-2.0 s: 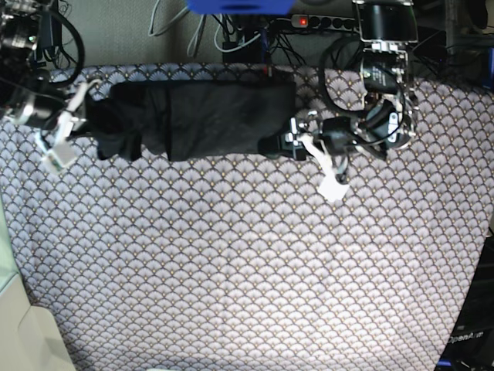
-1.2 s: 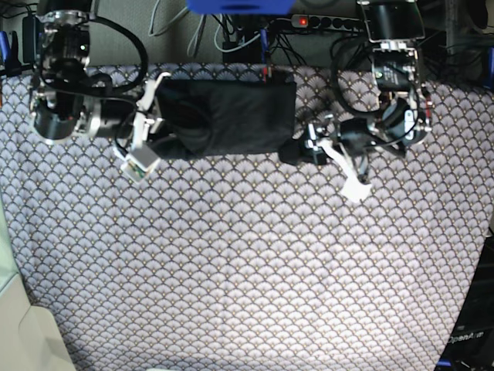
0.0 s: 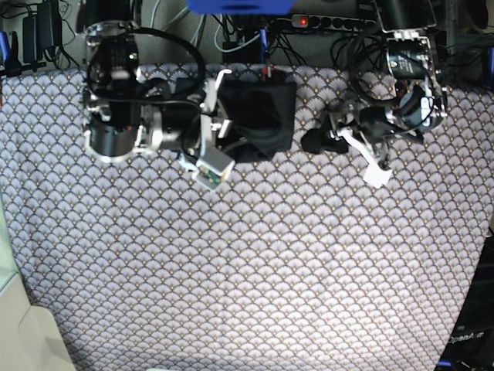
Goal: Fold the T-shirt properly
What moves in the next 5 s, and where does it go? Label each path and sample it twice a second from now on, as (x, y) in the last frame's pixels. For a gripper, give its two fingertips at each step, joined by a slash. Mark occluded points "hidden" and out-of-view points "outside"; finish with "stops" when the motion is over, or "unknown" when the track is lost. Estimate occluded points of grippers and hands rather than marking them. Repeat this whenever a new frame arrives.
robot's left gripper: (320, 146)/(304, 148) (320, 147)/(304, 148) (320, 147)/(304, 148) (393, 157)/(379, 162) (334, 176)/(334, 176) (256, 145)/(256, 145) (260, 131)/(259, 131) (245, 129)/(245, 129) (241, 147)/(241, 147) (267, 107)/(266, 107) (297, 85)/(297, 85)
robot's right gripper: (269, 125)/(268, 128) (284, 122)/(277, 136) (308, 120)/(298, 140) (270, 152)/(267, 158) (222, 119)/(221, 121) (217, 111)/(216, 112) (215, 114)/(214, 115) (205, 113)/(204, 114) (196, 117)/(196, 118) (129, 139)/(128, 140) (128, 142)/(128, 143)

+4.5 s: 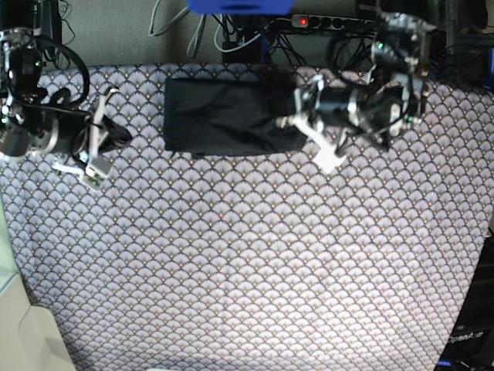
black T-shirt: (233, 117) (234, 117) (235, 117) (232, 121) (224, 142) (222, 146) (222, 146) (218, 146) stops
robot's left gripper: (267, 107)/(266, 107) (297, 85)/(297, 85) (285, 76)/(285, 76) (278, 101)/(278, 101) (268, 157)/(268, 157) (279, 136)/(279, 137) (280, 153)/(280, 153) (249, 170)/(249, 170) (250, 186)/(250, 187) (282, 201)/(282, 201) (365, 164)/(365, 164)
robot's right gripper: (129, 139)/(128, 140) (128, 142)/(128, 143) (131, 142)/(130, 143) (130, 142)/(130, 143) (131, 142)/(130, 143) (130, 143)/(129, 144) (159, 126)/(158, 127) (176, 102)/(175, 103) (179, 90)/(179, 91) (136, 118)/(135, 119) (161, 149)/(160, 150)

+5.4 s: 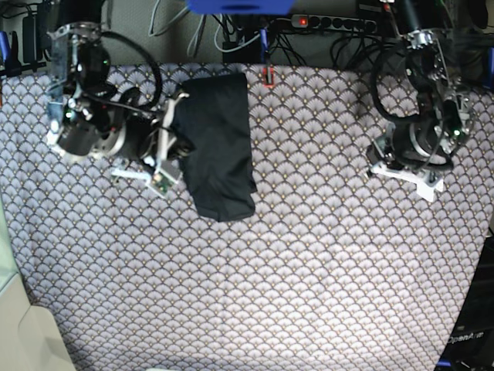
robot's left gripper: (370, 163)/(370, 164) (366, 162)/(366, 162) (358, 164)/(358, 164) (358, 162)/(358, 162) (360, 158)/(360, 159) (356, 140)/(356, 140) (356, 84)/(356, 84) (359, 40)/(359, 40) outside outside outside
robot's right gripper: (191, 148)/(190, 150) (200, 119)/(199, 120) (191, 109)/(190, 110) (203, 102)/(202, 103) (187, 118)/(186, 119) (120, 103)/(119, 104) (77, 65)/(75, 66) (85, 22)/(84, 23) outside outside outside

